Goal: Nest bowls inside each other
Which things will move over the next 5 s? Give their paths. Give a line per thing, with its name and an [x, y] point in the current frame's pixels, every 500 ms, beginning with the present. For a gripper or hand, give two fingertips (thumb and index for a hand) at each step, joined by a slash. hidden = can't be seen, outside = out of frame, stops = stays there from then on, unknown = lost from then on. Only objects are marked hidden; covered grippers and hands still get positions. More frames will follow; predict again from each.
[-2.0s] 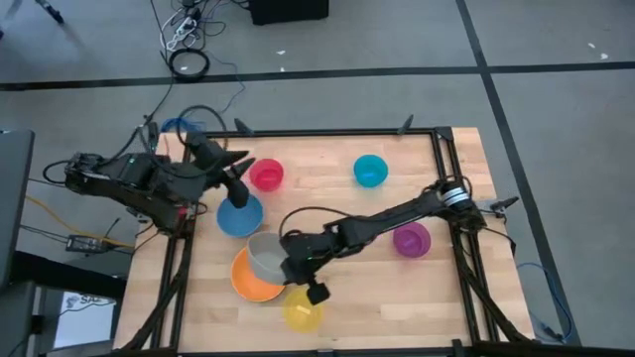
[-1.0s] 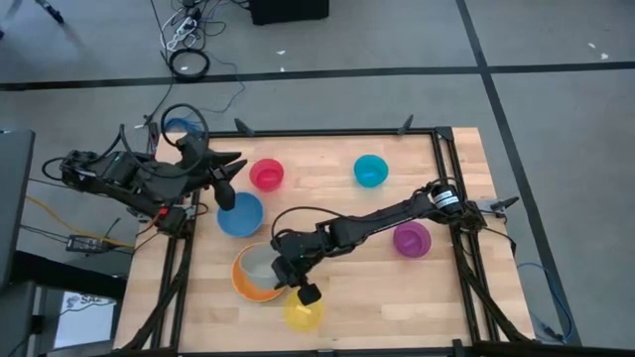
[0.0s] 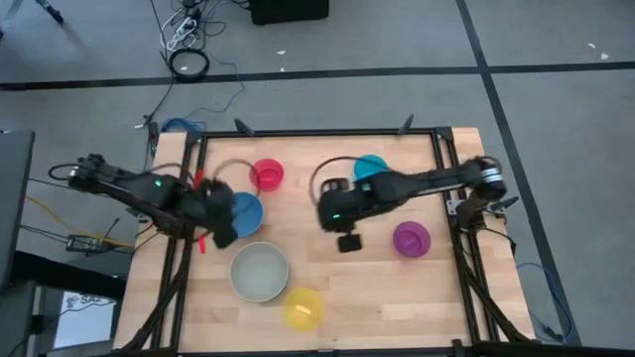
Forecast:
blue bowl: [240, 214] [240, 214] [240, 214] [240, 214] [240, 214] [237, 216] [232, 206] [255, 226] [264, 253] [263, 271] [262, 278]
robot's left gripper: [234, 212]/[237, 218] [215, 229]/[216, 235] [222, 221]/[221, 228] [225, 225]/[223, 236] [228, 229]/[227, 239] [227, 231]/[228, 241] [231, 232]/[231, 232] [263, 249]/[263, 249] [269, 290]/[269, 291] [259, 304]/[259, 309] [256, 308]/[257, 313]
robot's right gripper: [329, 225]/[328, 219] [369, 221]/[370, 216] stops

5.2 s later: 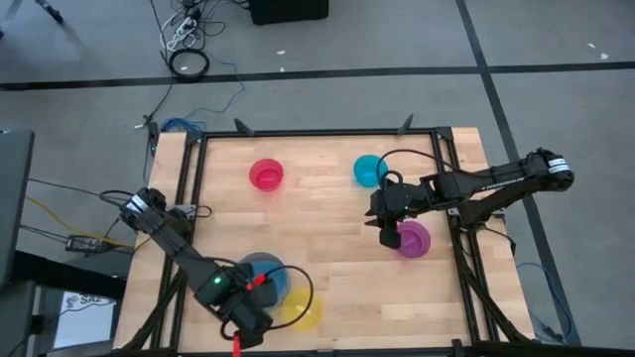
gray bowl: [260, 281] [260, 281] [260, 281] [275, 245] [277, 240] stops
blue bowl: [262, 282] [261, 280] [260, 281] [275, 245] [277, 240] stops
teal bowl: [370, 171] [370, 171] [370, 171] [370, 171] [370, 171] [369, 171] [369, 171] [364, 173] [312, 202] [278, 232] [277, 237]
robot's left gripper: [255, 307]/[256, 313] [255, 333]/[256, 339] [250, 326]/[251, 330] [255, 265]/[257, 269] [272, 253]/[274, 257] [258, 194]/[261, 198] [258, 192]/[261, 196] [259, 195]/[262, 198] [260, 193]/[263, 197] [260, 194]/[263, 198] [260, 199]/[263, 203]
robot's right gripper: [365, 224]/[366, 216] [365, 224]/[366, 216] [366, 224]/[366, 217] [364, 223]/[364, 216] [362, 197]/[365, 190] [358, 182]/[362, 176] [355, 184]/[360, 178] [355, 188]/[355, 188] [304, 223]/[304, 223] [281, 253]/[281, 253] [283, 259]/[281, 251]

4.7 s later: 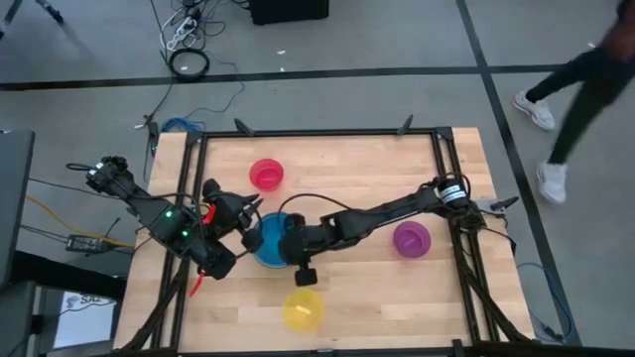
purple bowl: [412, 239] [412, 239] [412, 239] [412, 239] [412, 239] [412, 239] [366, 237] [321, 235] [283, 233] [279, 235] [278, 238]
robot's left gripper: [260, 195]/[263, 199] [260, 200]/[263, 204] [263, 212]/[266, 215] [264, 215]/[267, 218] [261, 207]/[265, 211] stops
robot's right gripper: [281, 257]/[281, 255] [284, 259]/[283, 249] [341, 223]/[341, 213] [393, 233]/[396, 226] [403, 252]/[405, 245] [397, 258]/[399, 250] [392, 244]/[392, 244] [318, 241]/[318, 241] [285, 253]/[285, 253] [284, 259]/[282, 253] [285, 260]/[283, 251]

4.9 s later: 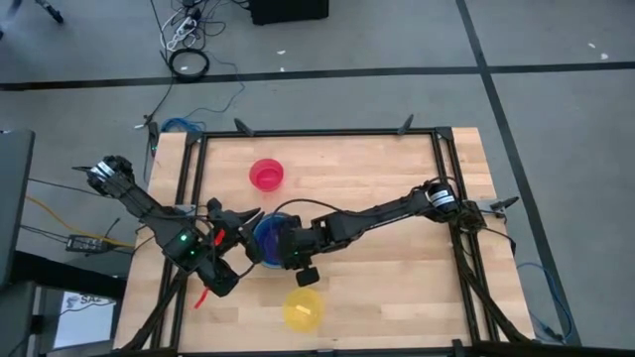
yellow bowl: [303, 308] [303, 308] [303, 308] [303, 308] [303, 308] [303, 308] [303, 308] [306, 308] [301, 294] [273, 241] [277, 240]
robot's left gripper: [261, 209]/[264, 212] [266, 244]/[268, 248] [286, 300]/[288, 304] [279, 301]/[282, 303] [286, 300]/[290, 301] [282, 306]/[289, 309] [280, 305]/[287, 308] [294, 311]/[295, 311] [297, 285]/[297, 286] [259, 227]/[259, 227] [265, 228]/[267, 229]
robot's right gripper: [285, 261]/[282, 252] [308, 221]/[308, 213] [380, 195]/[382, 187] [403, 195]/[404, 188] [402, 201]/[404, 194] [400, 201]/[402, 195] [400, 202]/[402, 195] [400, 201]/[401, 194] [396, 200]/[398, 193] [390, 200]/[392, 193] [383, 205]/[385, 197]

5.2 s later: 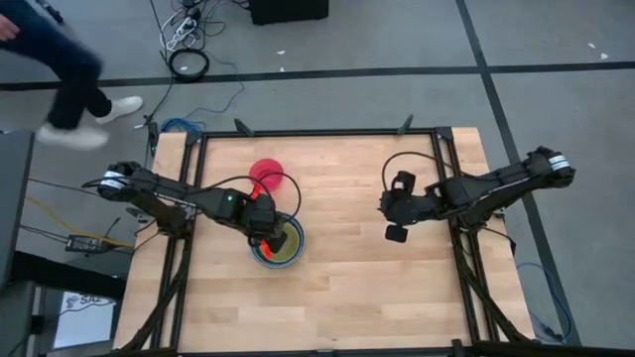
gray bowl: [277, 240] [277, 240] [277, 240] [281, 243] [286, 246] stops
blue bowl: [277, 240] [277, 240] [277, 240] [281, 242] [286, 245] stops
hand on the left: [18, 30]/[13, 38] [105, 41]/[99, 48] [255, 16]/[249, 24] outside outside [440, 44]/[433, 51] [457, 41]/[449, 49] outside outside outside outside
hand on the right: outside outside outside outside outside outside [566, 34]/[573, 40] [557, 46]/[565, 52] [549, 58]/[557, 65] [540, 59]/[549, 63] [442, 54]/[450, 60]
robot's left gripper: [264, 229]/[268, 232] [264, 231]/[268, 234] [263, 230]/[270, 235] [265, 234]/[273, 239] [274, 236]/[281, 242] [274, 237]/[281, 243] [272, 235]/[283, 244] [274, 244]/[286, 253] [272, 243]/[284, 252] [275, 235]/[287, 244] [277, 194]/[289, 204]
robot's right gripper: [379, 208]/[380, 201] [373, 210]/[374, 203] [373, 210]/[374, 203] [373, 210]/[374, 202] [373, 207]/[374, 200] [372, 207]/[374, 200] [372, 207]/[374, 200] [372, 207]/[373, 200] [370, 205]/[372, 198] [345, 186]/[347, 179] [319, 186]/[320, 180]

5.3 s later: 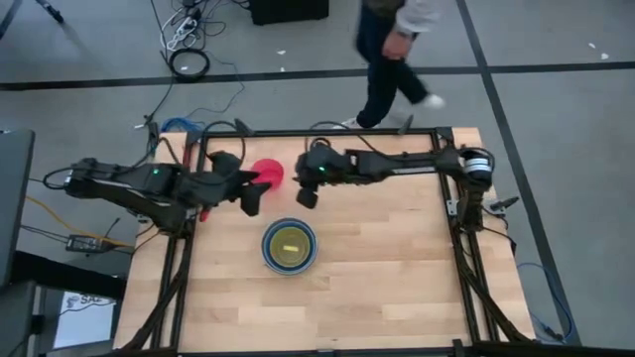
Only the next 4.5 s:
pink bowl: [266, 175] [266, 175] [266, 175] [266, 175] [268, 176] [271, 179] [273, 186] [279, 208] [290, 249] [289, 247]
hand on the right: [384, 52]/[391, 58] [348, 41]/[355, 47] [283, 15]/[289, 21] [227, 24]/[234, 29] [175, 32]/[184, 37] [93, 27]/[103, 32] [9, 18]/[20, 23] outside outside outside
robot's right gripper: [296, 179]/[298, 173] [276, 182]/[278, 177] [277, 168]/[283, 159] [278, 171]/[286, 163] [278, 180]/[285, 172] [280, 176]/[284, 173] [278, 170]/[278, 170] [280, 192]/[280, 192] [292, 225]/[292, 225] [291, 232]/[291, 226]

